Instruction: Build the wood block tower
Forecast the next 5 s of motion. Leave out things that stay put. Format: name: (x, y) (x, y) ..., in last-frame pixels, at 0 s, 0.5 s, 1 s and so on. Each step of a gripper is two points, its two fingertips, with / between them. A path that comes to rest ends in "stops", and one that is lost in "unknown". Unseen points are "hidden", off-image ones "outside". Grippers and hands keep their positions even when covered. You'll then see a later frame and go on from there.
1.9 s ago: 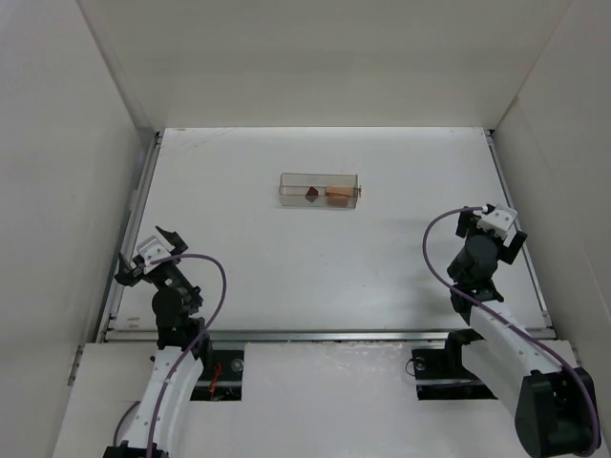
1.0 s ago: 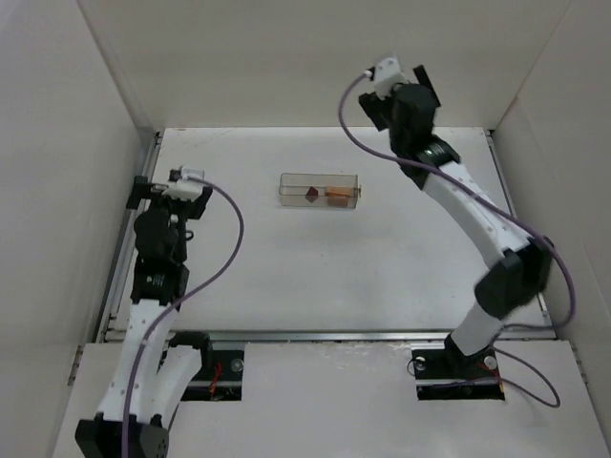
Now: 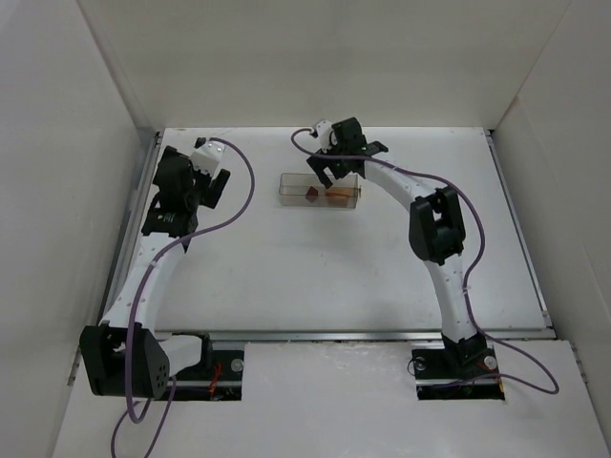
clear plastic box: (319, 190) (318, 182) (342, 179) (343, 183) (345, 186) (346, 188) (347, 188) (347, 188) (347, 188) (349, 188) (351, 193)
orange-brown wooden cylinder: (337, 200) (333, 198) (343, 194) (338, 198) (334, 203) (308, 205) (280, 209) (256, 212) (241, 215) stops
flat tan wooden block: (339, 192) (335, 193) (352, 195) hidden hidden (350, 201) (351, 201) (352, 201) (352, 201) (355, 201) (351, 221)
small dark brown wooden block: (311, 195) (309, 184) (332, 178) hidden hidden hidden hidden hidden hidden hidden hidden
robot's left gripper: (173, 169)/(209, 184) (173, 167)/(209, 183) (171, 166)/(208, 181) (169, 171)/(206, 186) (168, 170)/(205, 185) (167, 170)/(205, 185) (203, 170)/(233, 187) (241, 206)/(269, 212) (230, 213)/(254, 214) (237, 211)/(244, 211) (238, 211)/(245, 211)
robot's right gripper: (321, 180)/(342, 162) (336, 181)/(339, 179) (361, 178)/(361, 178) (368, 183)/(368, 183) (328, 190)/(349, 172) (344, 178)/(372, 169) (335, 188)/(362, 179) (338, 190)/(361, 183) (341, 192)/(360, 186) (343, 193)/(362, 186) (351, 200)/(365, 190)

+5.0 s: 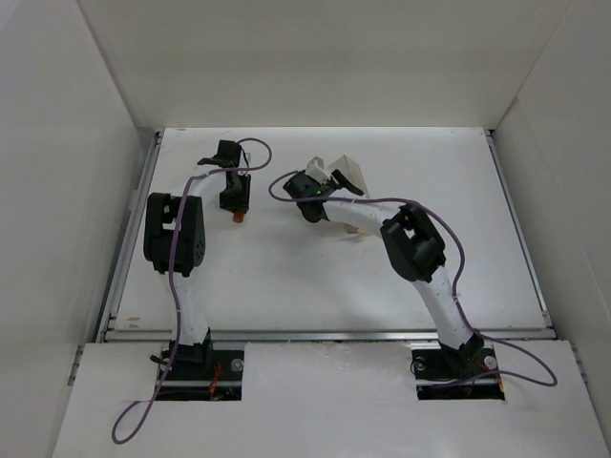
clear plastic box: (351, 194) (355, 187) (392, 185) (391, 185) (400, 188) stops
orange-brown wooden cylinder: (239, 214) (242, 213) (255, 203) hidden hidden hidden hidden hidden hidden hidden (311, 183)
robot's left gripper: (238, 211)/(246, 211) (241, 210)/(248, 210) (256, 198)/(263, 200) (280, 167)/(286, 173) (288, 181)/(293, 189) (304, 184)/(308, 192) (307, 187)/(311, 195) (306, 186)/(310, 193) (304, 185)/(309, 192) (304, 182)/(309, 190) (292, 170)/(312, 200)
robot's right gripper: (349, 202)/(363, 191) (353, 195)/(371, 185) (387, 190)/(402, 193) (389, 189)/(402, 195) (408, 186)/(430, 197) (342, 157)/(361, 155) (307, 184)/(318, 182) (304, 183)/(311, 182) (305, 185)/(310, 183) (305, 185)/(310, 183) (310, 178)/(318, 177)

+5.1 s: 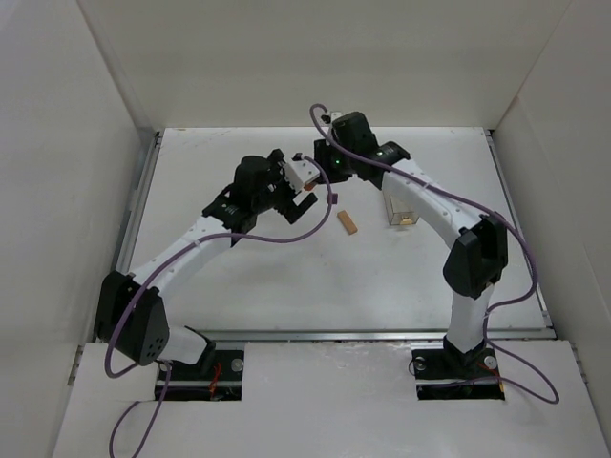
orange-brown wooden cylinder: (311, 183) (326, 227) stops
flat tan wooden block: (347, 222) (347, 222) (347, 222) (347, 222) (347, 222) (348, 222) (348, 220) (346, 191) (331, 199) (325, 218) (326, 222)
robot's left gripper: (286, 172)/(308, 201) (222, 191)/(258, 201) (220, 197)/(256, 205) (220, 197)/(256, 206) (220, 195)/(255, 204) (220, 194)/(256, 205) (223, 194)/(257, 206) (226, 191)/(260, 204) (212, 191)/(248, 200) stops
robot's right gripper: (311, 179)/(319, 178) (323, 224)/(332, 222) (323, 224)/(332, 223) (317, 228)/(336, 225) (351, 204)/(367, 202) (344, 228)/(358, 225) (349, 226)/(356, 224) (352, 201)/(356, 195) (336, 202)/(336, 195) (330, 222)/(330, 214) (330, 225)/(330, 218)

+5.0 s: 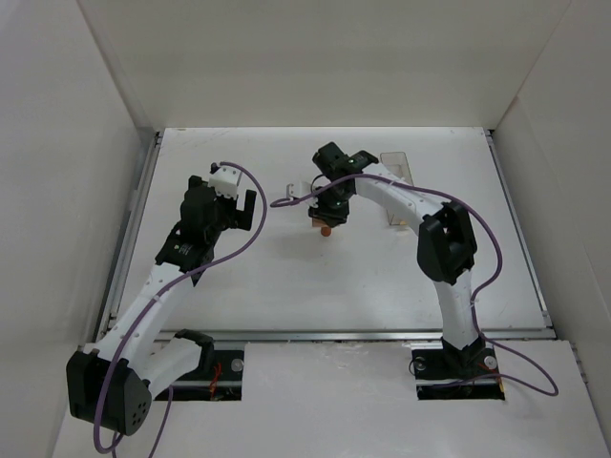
robot's right gripper: (331, 226)/(330, 219) (333, 227)/(333, 220) (335, 225)/(335, 218) (332, 223)/(332, 216) (332, 223)/(332, 216) (331, 224)/(331, 217) (332, 225)/(331, 218) (331, 226)/(331, 216) (331, 235)/(330, 208) (339, 166)/(361, 141) (329, 184)/(353, 185)

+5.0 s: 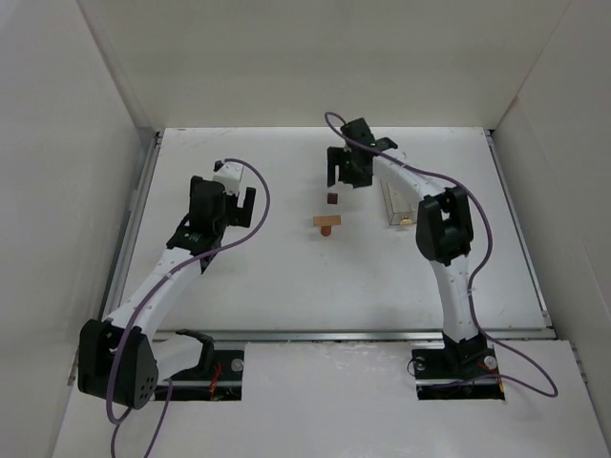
small dark brown wooden block: (332, 198) (332, 198) (332, 198) (330, 199) (331, 198) hidden hidden (325, 220) stops
robot's left gripper: (208, 197)/(244, 205) (210, 194)/(245, 202) (209, 192)/(245, 199) (209, 191)/(245, 199) (209, 191)/(244, 199) (215, 188)/(250, 198) (225, 193)/(259, 206) (225, 197)/(258, 210) stops
robot's right gripper: (329, 184)/(353, 185) (328, 193)/(346, 195) (329, 191)/(340, 193) (323, 195)/(336, 196) (328, 194)/(337, 193) (330, 166)/(336, 158) (331, 211)/(331, 201) (323, 227)/(322, 218) (324, 222)/(323, 214) stops

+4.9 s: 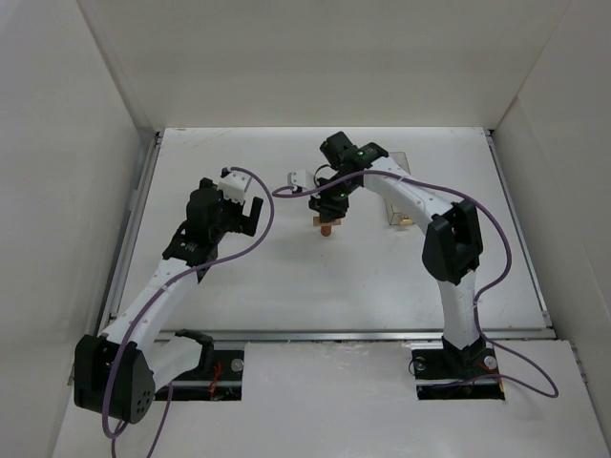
robot's right gripper: (325, 221)/(324, 212) (325, 223)/(324, 214) (324, 224)/(324, 216) (324, 221)/(323, 212) (324, 220)/(324, 211) (324, 221)/(324, 212) (323, 221)/(323, 212) (325, 232)/(323, 206) (327, 226)/(326, 199) (339, 201)/(343, 171) (454, 114)/(490, 130)

